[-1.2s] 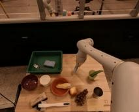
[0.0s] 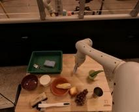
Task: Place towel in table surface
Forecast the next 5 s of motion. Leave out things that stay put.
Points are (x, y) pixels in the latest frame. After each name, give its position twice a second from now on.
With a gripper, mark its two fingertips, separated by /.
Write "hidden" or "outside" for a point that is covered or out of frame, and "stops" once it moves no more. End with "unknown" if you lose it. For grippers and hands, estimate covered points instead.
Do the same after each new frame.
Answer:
small gray-blue towel: (76, 68) (75, 70) (75, 72) (75, 73) (76, 76) (77, 77) stops
robot's right gripper: (78, 67)/(77, 67) (77, 67)/(76, 67) (77, 68)/(76, 67) (77, 71)/(76, 70) (78, 74)/(77, 73) (79, 76)/(76, 74) (83, 78)/(73, 73) (84, 78)/(72, 72) stops

